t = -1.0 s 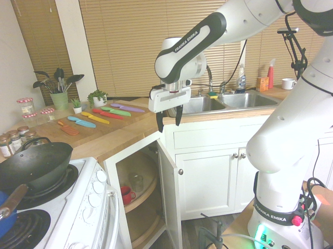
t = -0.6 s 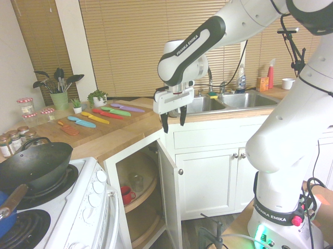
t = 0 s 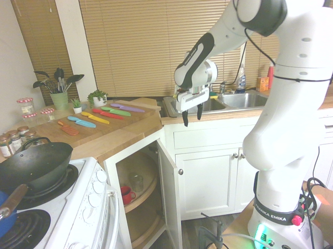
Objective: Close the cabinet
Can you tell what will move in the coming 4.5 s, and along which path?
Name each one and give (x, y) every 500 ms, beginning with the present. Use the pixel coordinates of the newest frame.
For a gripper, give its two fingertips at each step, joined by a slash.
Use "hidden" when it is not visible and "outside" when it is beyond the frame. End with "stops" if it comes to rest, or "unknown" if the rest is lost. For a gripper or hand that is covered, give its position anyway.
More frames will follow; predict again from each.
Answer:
white cabinet door with metal knob: (171, 198) (171, 198) (171, 198) (171, 198) (171, 198) (171, 198) (170, 198) (170, 198) (167, 198) (154, 197)
robot gripper: (186, 126)/(199, 119) (187, 146)/(198, 139) (191, 157)/(199, 149) (188, 163)/(194, 153) (186, 164)/(191, 154) (185, 162)/(188, 153) (181, 162)/(184, 156) (178, 163)/(180, 159) (170, 164)/(171, 162) (148, 169)/(150, 167)

